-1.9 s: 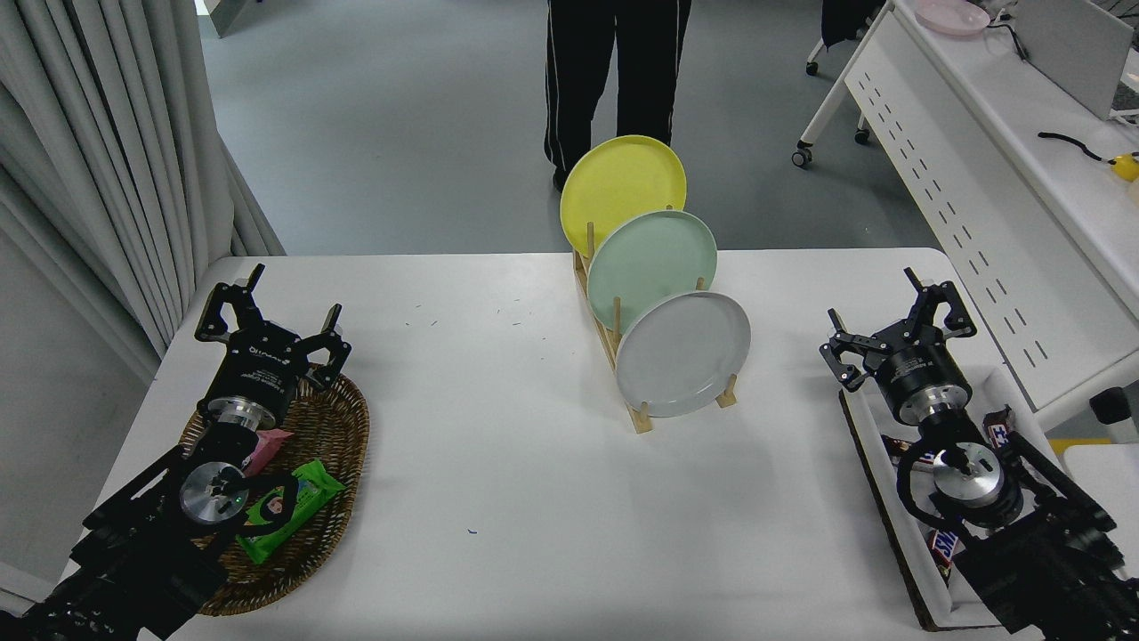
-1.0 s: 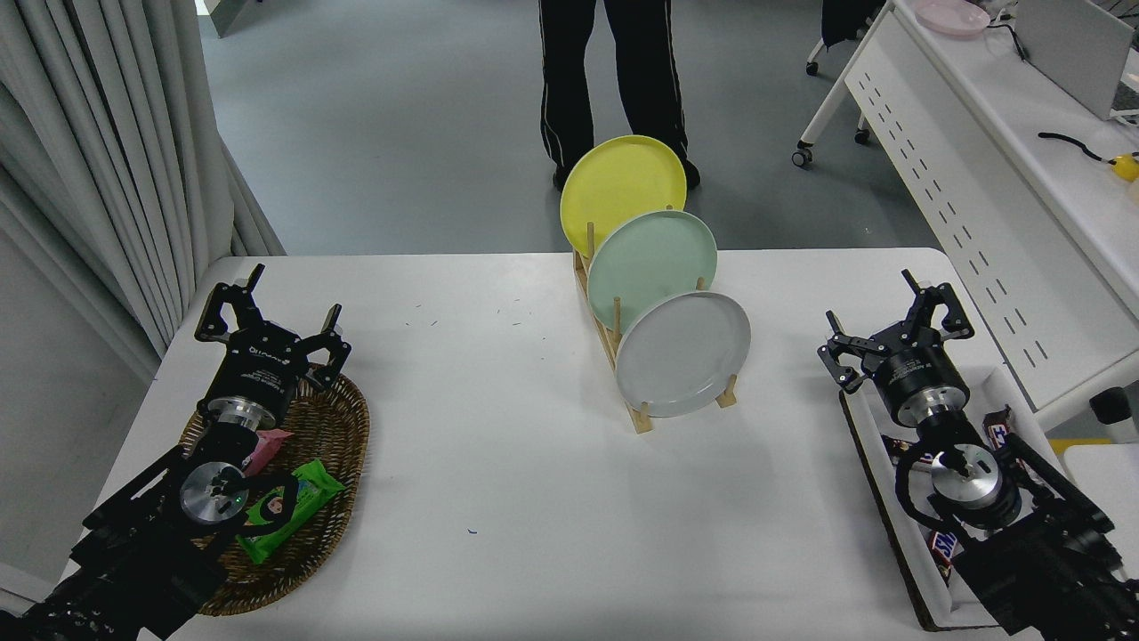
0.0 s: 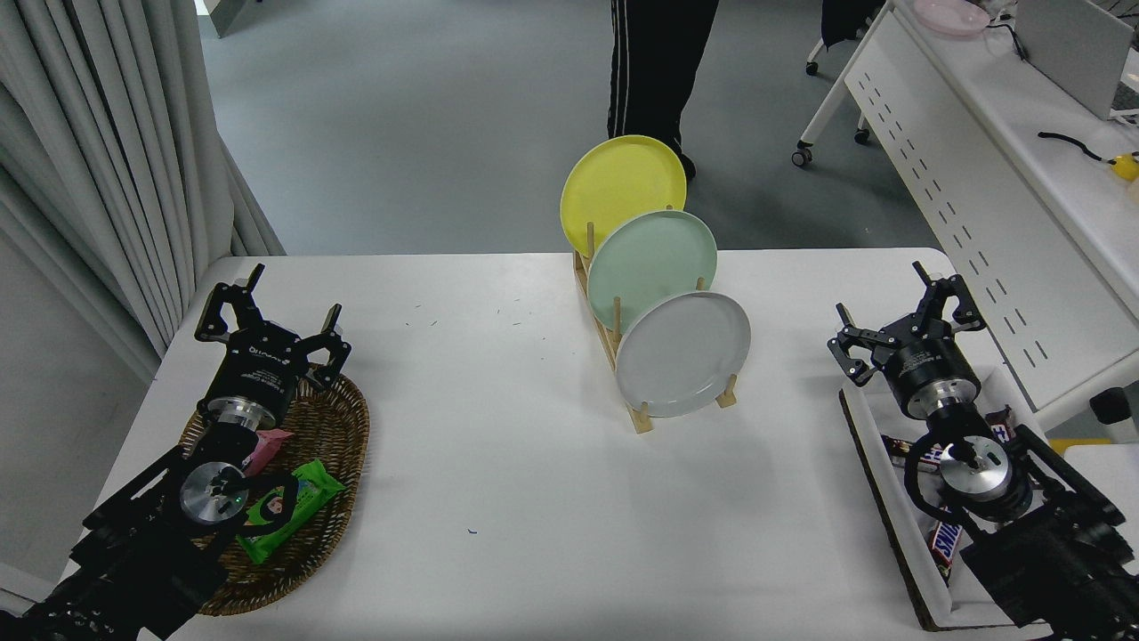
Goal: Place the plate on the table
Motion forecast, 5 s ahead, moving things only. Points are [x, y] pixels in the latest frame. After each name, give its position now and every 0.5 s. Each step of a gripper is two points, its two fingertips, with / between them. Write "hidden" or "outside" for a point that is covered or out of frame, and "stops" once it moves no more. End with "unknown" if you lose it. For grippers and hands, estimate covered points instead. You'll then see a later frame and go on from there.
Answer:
right gripper: [838, 304]/[917, 264] [800, 325]/[848, 264] [802, 333]/[826, 257] [805, 342]/[818, 259] [779, 345]/[783, 260] [755, 332]/[756, 250] [729, 356]/[723, 274] [712, 353]/[710, 271] [719, 314]/[721, 235] [706, 325]/[698, 248] [677, 319]/[674, 243]

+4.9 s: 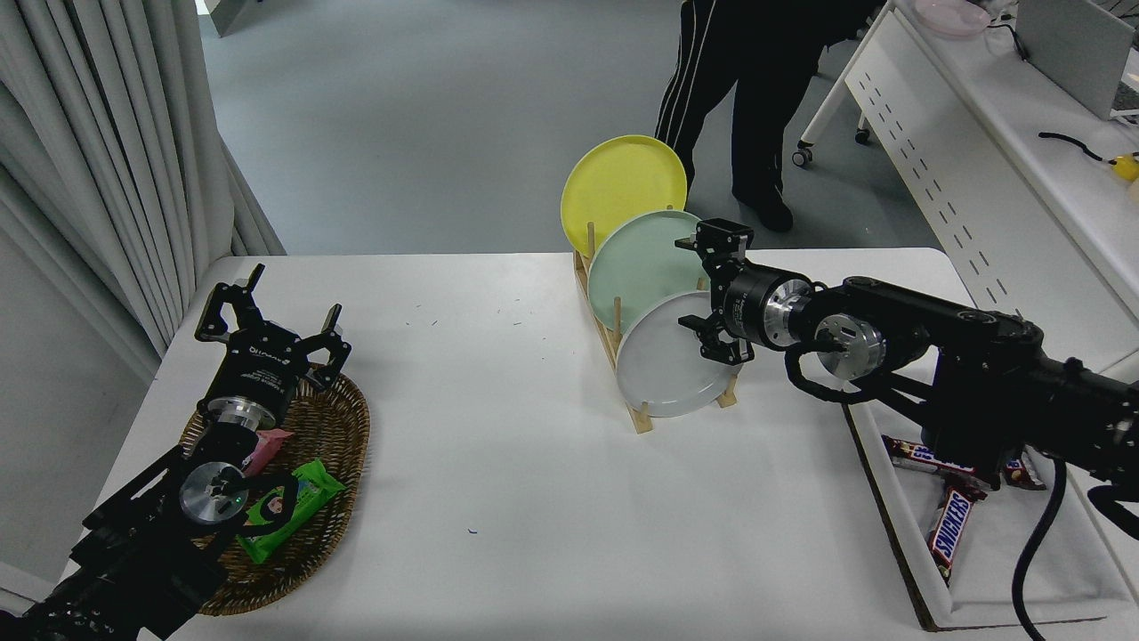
right gripper: [678, 320]/[675, 242] [669, 311]/[669, 250] [675, 303]/[675, 256] [680, 300]/[680, 260] [683, 298]/[683, 264] [683, 299]/[683, 271] [683, 300]/[683, 276] [682, 299]/[682, 279] stops

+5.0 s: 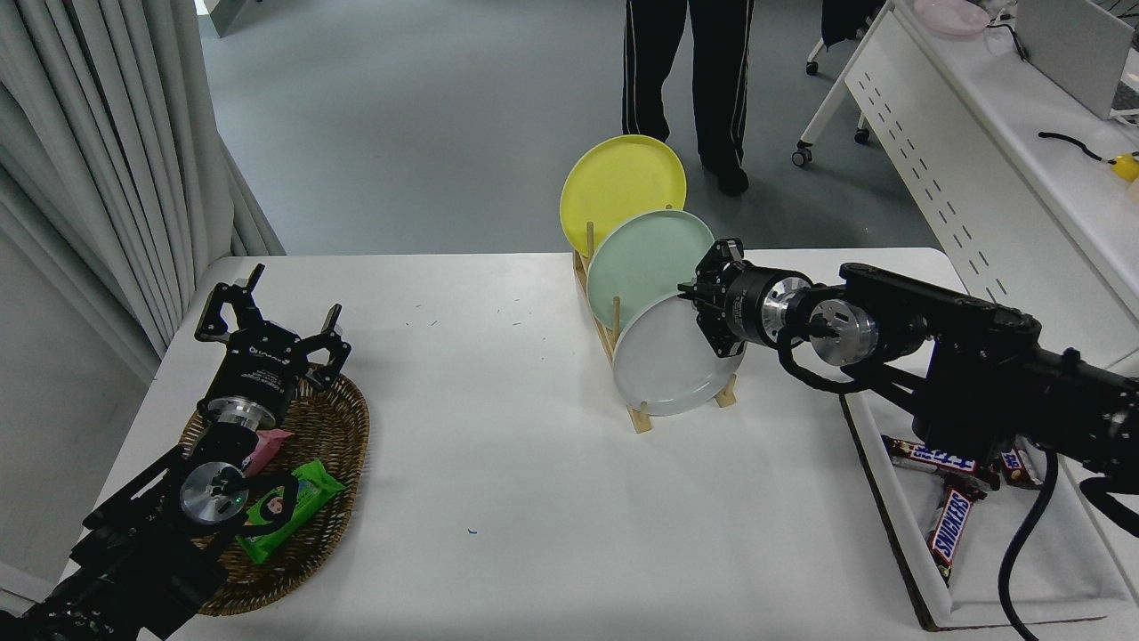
grey plate: [678, 353] [679, 325] [675, 299] [630, 286] [591, 353] [589, 472] [580, 511] [579, 541] [591, 534] [592, 533] [583, 535]
right gripper: [678, 294]/[678, 287] [686, 260]/[687, 252] [689, 228]/[692, 219] [660, 211]/[665, 202] [637, 287]/[644, 288] [642, 419]/[650, 422] [634, 462]/[641, 468] [632, 497]/[637, 504] [643, 491]/[650, 499] stops

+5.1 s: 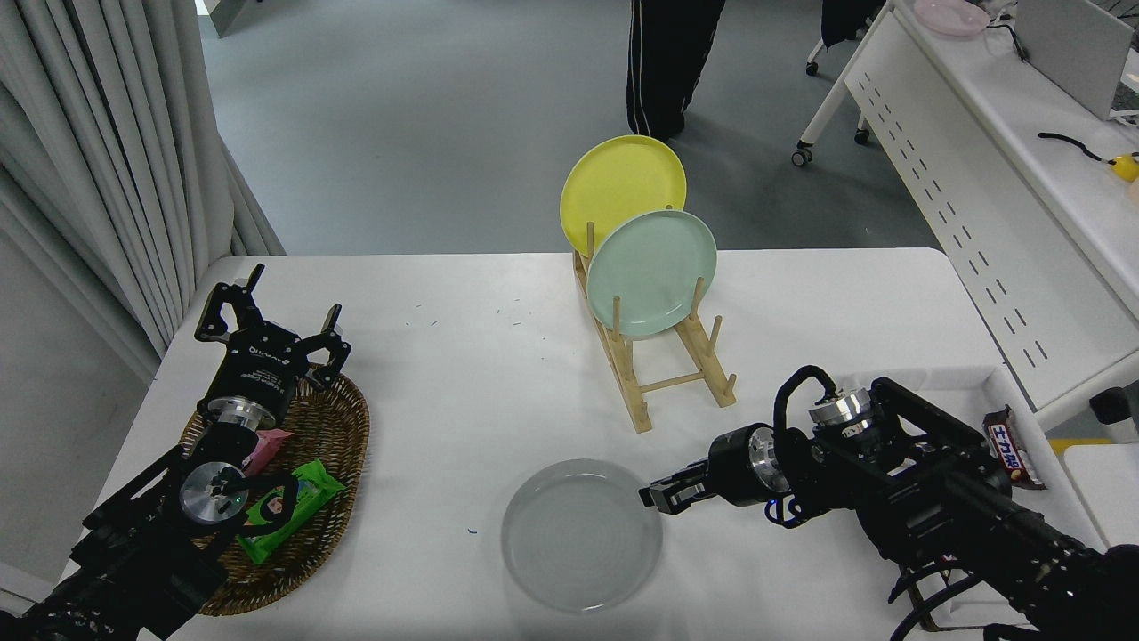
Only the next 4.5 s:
right gripper: [639, 491]/[651, 500] [623, 507]/[650, 500] [572, 464]/[612, 413] [603, 405]/[642, 338] [728, 324]/[787, 265] [807, 328]/[876, 274] [814, 345]/[884, 296] stops

